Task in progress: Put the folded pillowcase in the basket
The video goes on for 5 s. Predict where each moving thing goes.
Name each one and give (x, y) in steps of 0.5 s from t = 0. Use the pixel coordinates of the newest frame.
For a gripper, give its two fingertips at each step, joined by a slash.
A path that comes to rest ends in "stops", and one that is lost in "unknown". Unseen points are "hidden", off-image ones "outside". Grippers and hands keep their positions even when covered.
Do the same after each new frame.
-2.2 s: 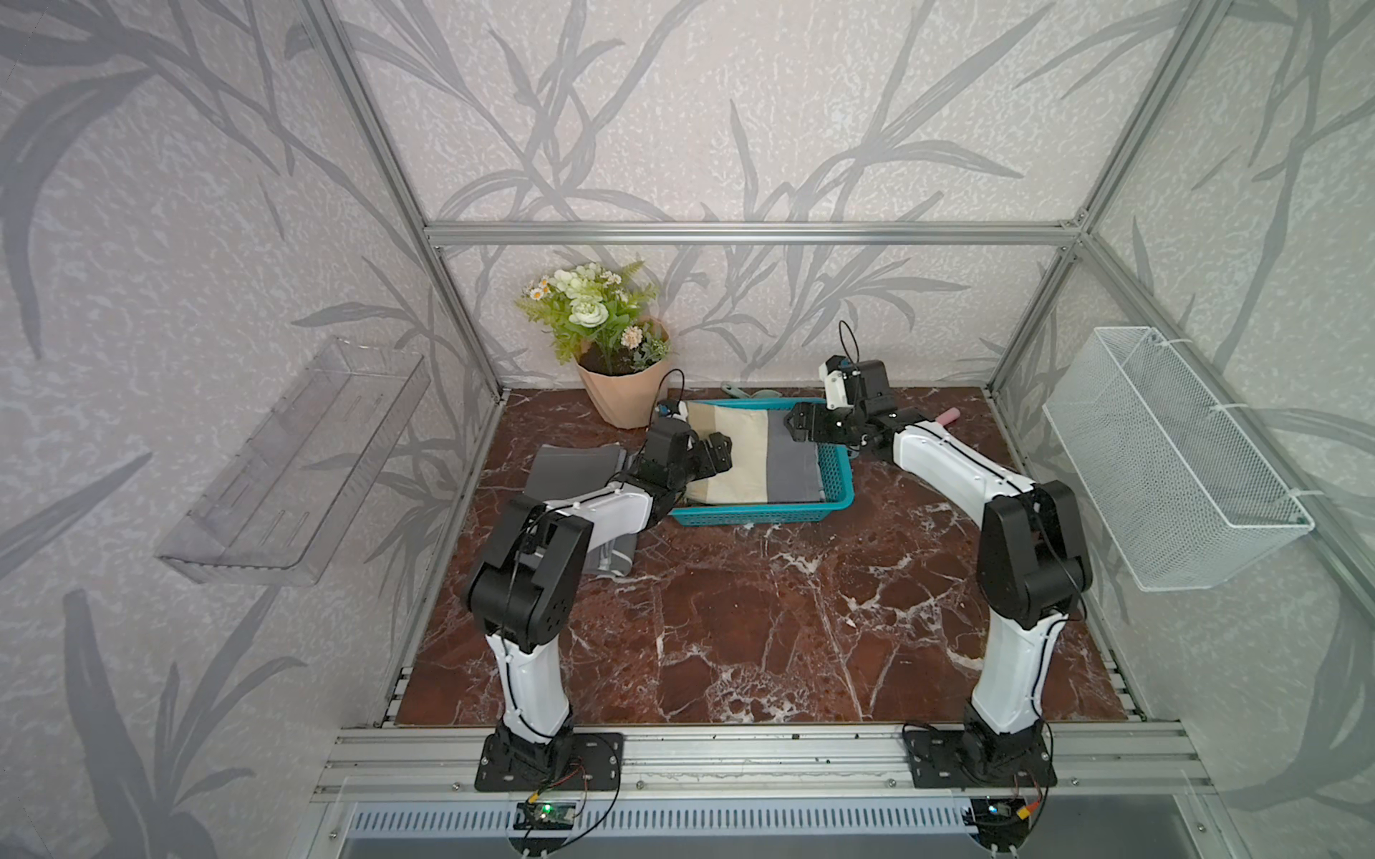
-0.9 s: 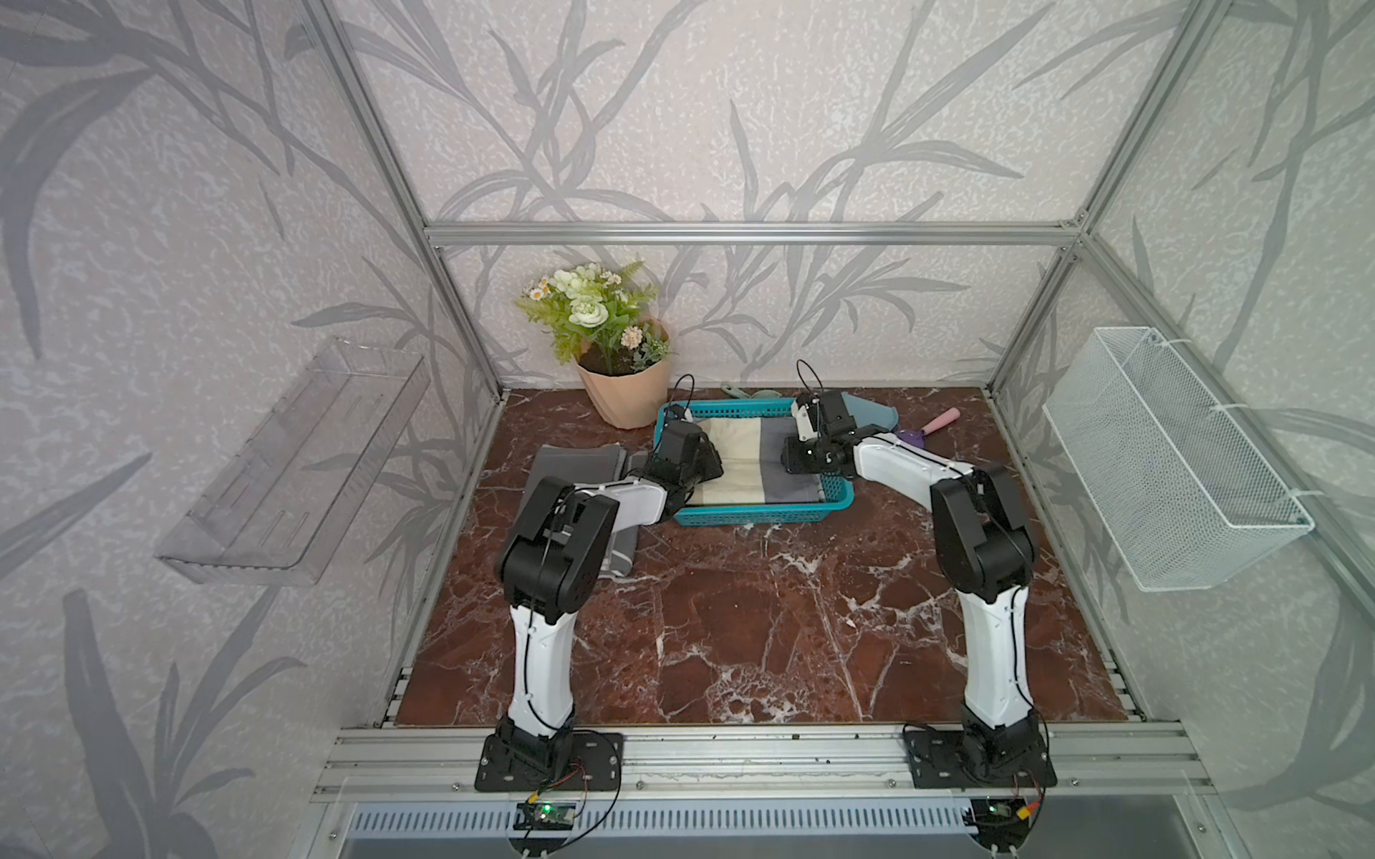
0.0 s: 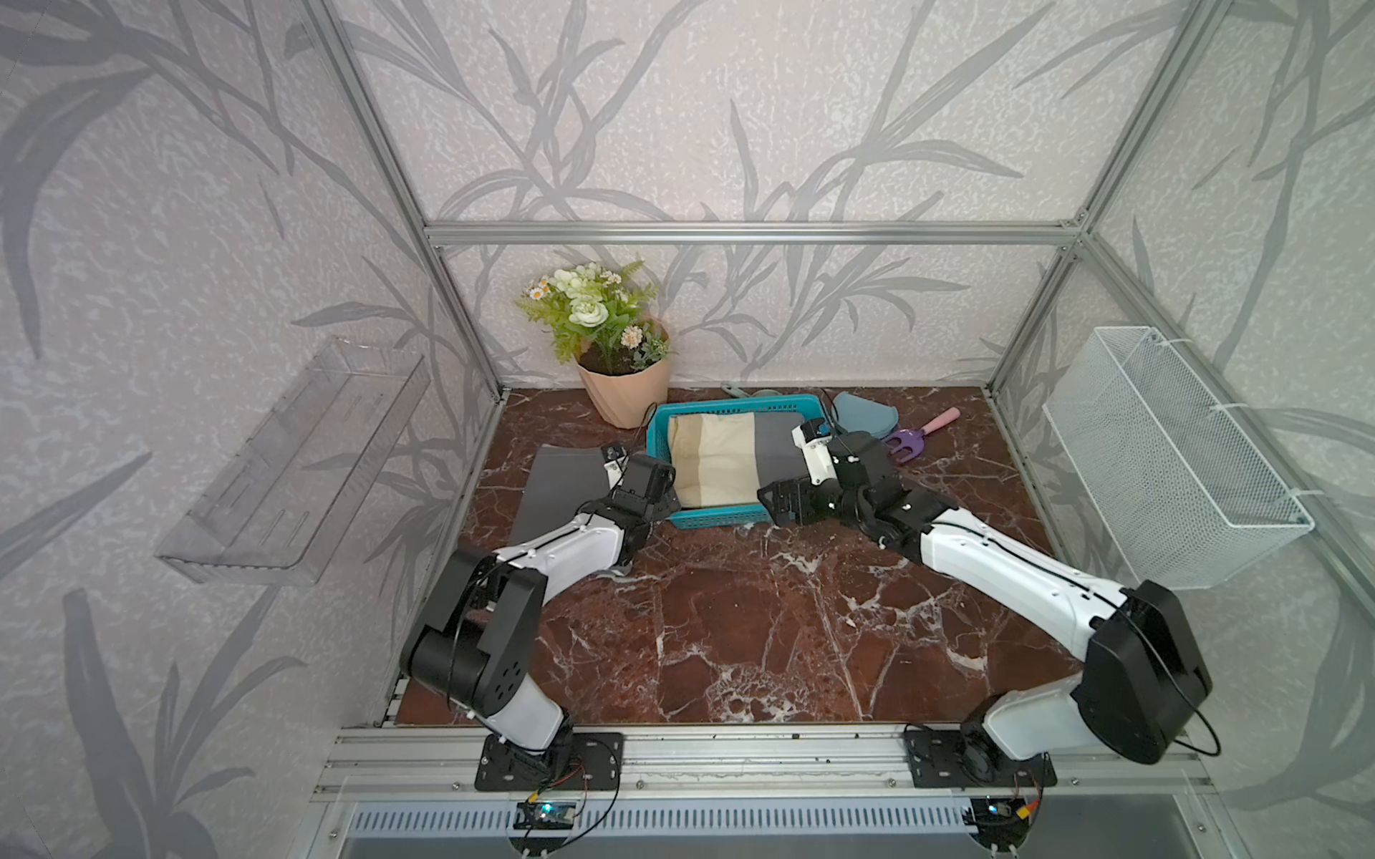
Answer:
grey folded pillowcase: (569, 509) (569, 509) (570, 509) (571, 509) (572, 509) (575, 507) (587, 513) (613, 528) (632, 553) (648, 576) (660, 594)
robot's left gripper: (610, 508)/(658, 489) (600, 512)/(650, 493) (573, 493)/(624, 468) (570, 522)/(617, 495) (577, 537)/(623, 511) (581, 547)/(627, 522) (594, 544)/(621, 530) (637, 567)/(639, 566) (686, 594)/(724, 584) (724, 547)/(773, 546) (610, 503)/(661, 484)
robot's right gripper: (759, 491)/(802, 481) (766, 497)/(811, 487) (773, 493)/(798, 488) (795, 438)/(832, 437) (806, 449)/(815, 449) (821, 445)/(828, 446) (823, 438)/(867, 446) (843, 395)/(890, 404) (842, 474)/(886, 484) (768, 558)/(805, 565) (713, 579)/(748, 588)

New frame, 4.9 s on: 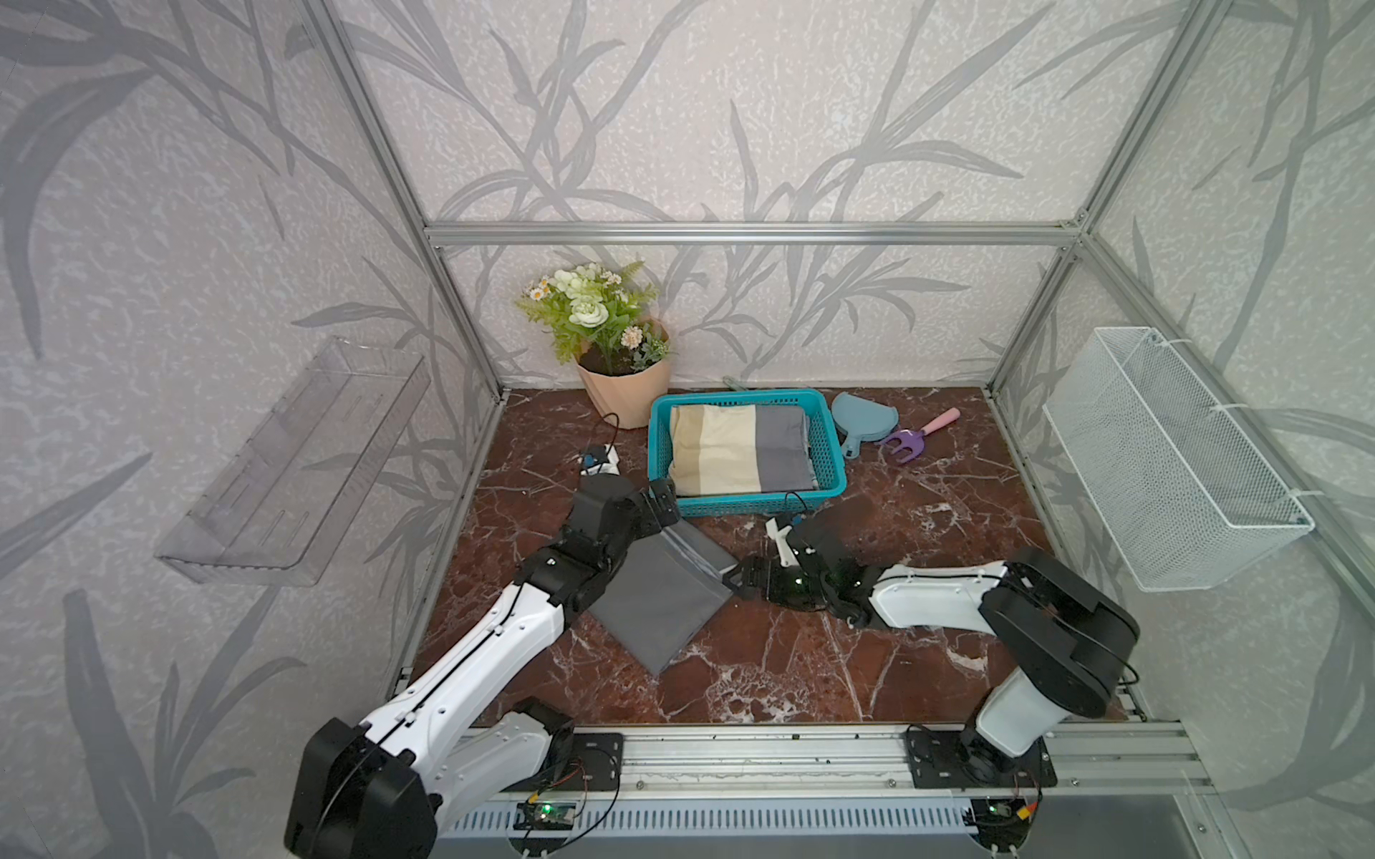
grey folded pillowcase: (662, 595) (655, 591) (696, 593) (752, 597) (750, 597) (746, 592) (769, 557) (784, 470) (782, 390) (759, 435) (745, 454)
robot's left gripper: (625, 503)/(676, 486) (605, 505)/(655, 485) (605, 506)/(654, 486) (641, 565)/(685, 551) (679, 599)/(720, 590) (697, 596)/(699, 596) (729, 550)/(730, 550) (735, 453)/(737, 453) (743, 365)/(745, 365) (700, 455)/(701, 455) (697, 461)/(700, 461)
robot's right gripper: (724, 581)/(760, 590) (703, 585)/(720, 590) (765, 574)/(766, 574) (803, 566)/(844, 579) (776, 582)/(808, 594) (790, 602)/(791, 603) (796, 549)/(798, 549) (817, 432)/(819, 433) (821, 354)/(822, 354) (797, 441)/(799, 441) (788, 440)/(796, 441)

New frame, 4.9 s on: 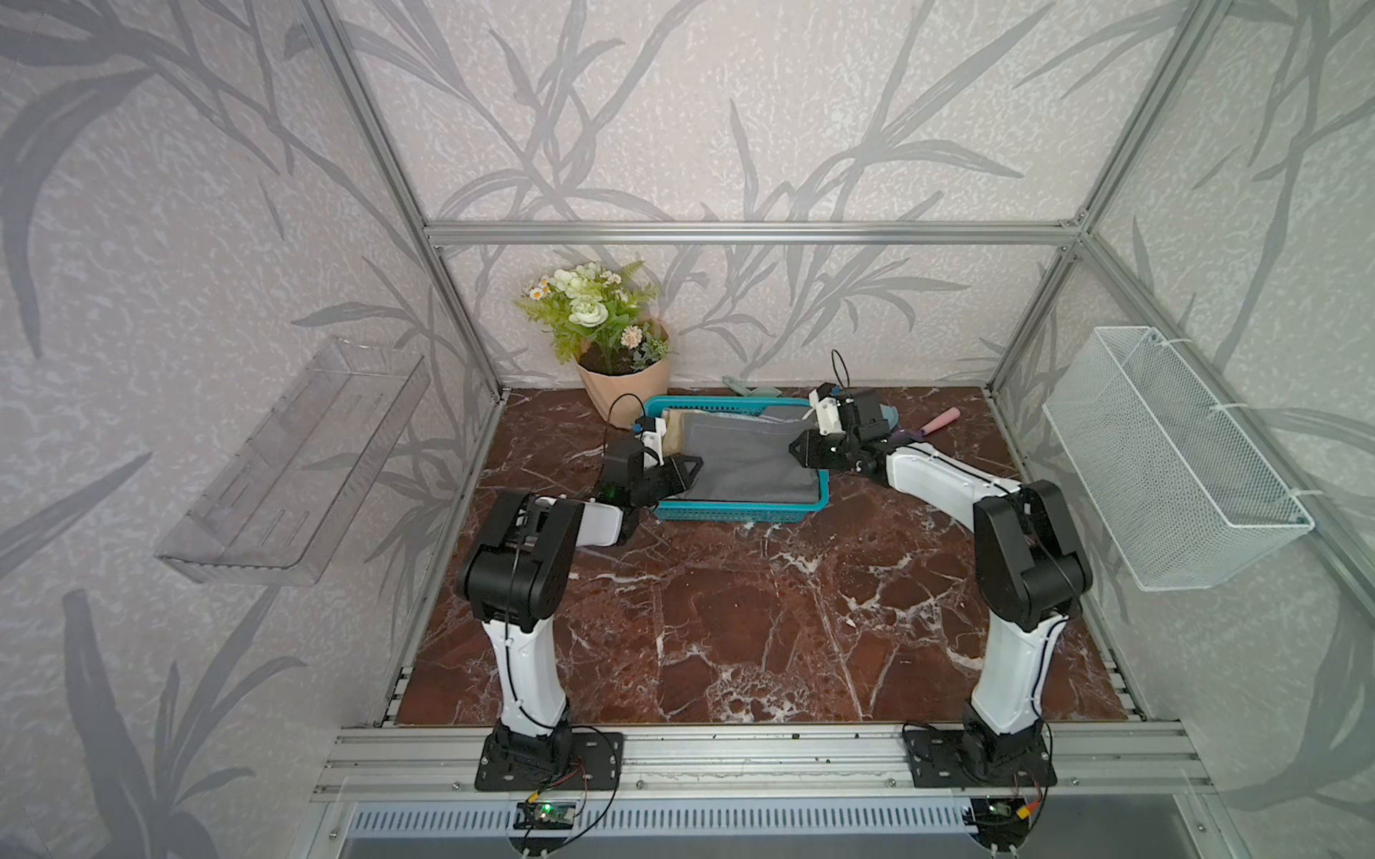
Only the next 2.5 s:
robot's left gripper: (697, 462)/(700, 461) (691, 415)/(692, 415) (655, 438)/(682, 431) (615, 413)/(665, 403) (534, 497)/(591, 487) (529, 507)/(584, 495)
robot's right gripper: (789, 446)/(796, 446) (787, 431)/(795, 432) (767, 439)/(792, 441) (791, 410)/(837, 408) (890, 471)/(938, 484) (917, 508)/(969, 517)

